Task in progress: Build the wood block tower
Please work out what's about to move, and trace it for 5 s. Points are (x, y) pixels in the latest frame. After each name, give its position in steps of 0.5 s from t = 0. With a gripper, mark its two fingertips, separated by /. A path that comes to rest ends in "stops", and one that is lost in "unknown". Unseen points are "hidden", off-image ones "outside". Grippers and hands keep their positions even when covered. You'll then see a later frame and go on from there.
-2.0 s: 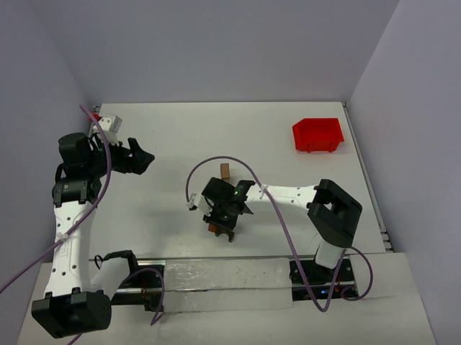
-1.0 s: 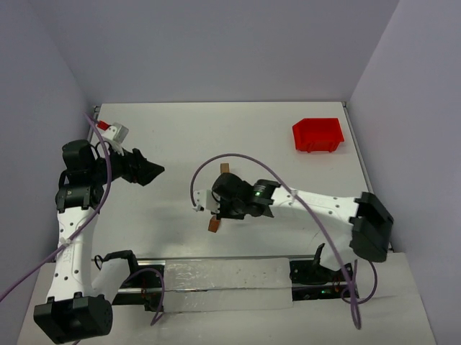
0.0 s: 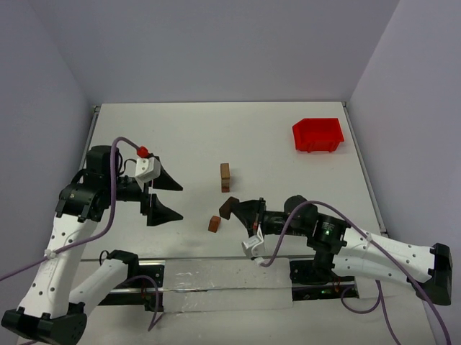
dark brown arch block: (228, 208) (222, 216) (218, 224) (216, 226) (215, 227) (216, 227) (216, 226) (216, 226) (215, 218) (206, 172) (214, 165)
left gripper: (183, 218)/(183, 189) (195, 220)/(196, 192) (205, 225)/(205, 196) (212, 233)/(213, 204) (217, 237)/(219, 212) (220, 236)/(220, 218) (220, 234)/(220, 221) (220, 233)/(220, 220) (218, 226)/(219, 212) (210, 181)/(209, 164) (216, 172)/(217, 157)
right gripper: (230, 211)/(233, 203) (224, 220)/(225, 213) (220, 228)/(221, 221) (218, 229)/(220, 222) (218, 230)/(219, 223) (218, 230)/(219, 223) (218, 229)/(220, 222) (219, 229)/(220, 221) (225, 223)/(224, 207) (242, 201)/(250, 159) (268, 187)/(255, 168)

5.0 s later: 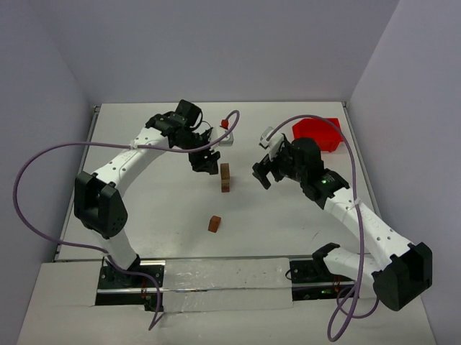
dark brown arch block: (213, 165) (224, 166) (225, 169) (223, 167) (224, 164) (224, 165) (224, 166) stops
left gripper: (215, 172)/(217, 157) (224, 172)/(226, 159) (225, 174)/(228, 161) (223, 173)/(226, 159) stops
right gripper: (267, 188)/(254, 168) (273, 173)/(264, 159) (276, 164)/(266, 155) (276, 163)/(266, 155) (275, 164)/(264, 155) stops

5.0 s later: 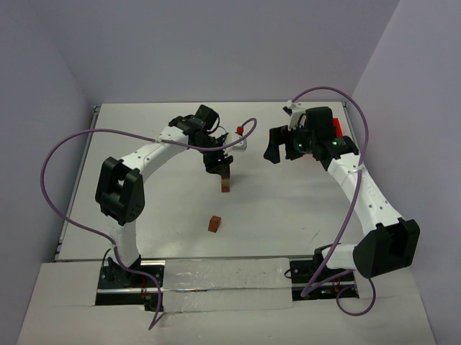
orange-brown wood block: (214, 224) (214, 224) (214, 224) (214, 224) (214, 224) (214, 224) (213, 225) (202, 225) (195, 223) stops
left gripper: (224, 174)/(227, 160) (201, 158)/(194, 137) (178, 145)/(162, 121) (156, 140)/(132, 124) stops
right gripper: (274, 163)/(264, 155) (262, 183)/(248, 174) (243, 206)/(232, 194) (202, 234)/(218, 220) (203, 233)/(221, 221) (204, 231)/(222, 222) (205, 229)/(223, 222) (198, 223)/(208, 225) (192, 222)/(206, 221) (187, 224)/(201, 216) (190, 226)/(200, 219)

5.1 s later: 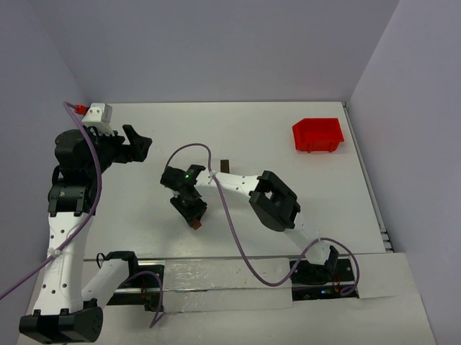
orange-brown wood block: (194, 222) (193, 206) hidden (225, 165) stops
left gripper: (152, 140)/(128, 125) (150, 139)/(127, 124) (149, 136)/(127, 119) (148, 134)/(126, 116) stops
right gripper: (190, 226)/(200, 219) (188, 210)/(199, 204) (220, 160)/(230, 161) (219, 167)/(231, 166) (218, 167)/(230, 166) (220, 165)/(231, 165) (220, 165)/(231, 165) (220, 165)/(231, 165) (219, 165)/(231, 165) (220, 164)/(234, 163) (223, 159)/(240, 157)

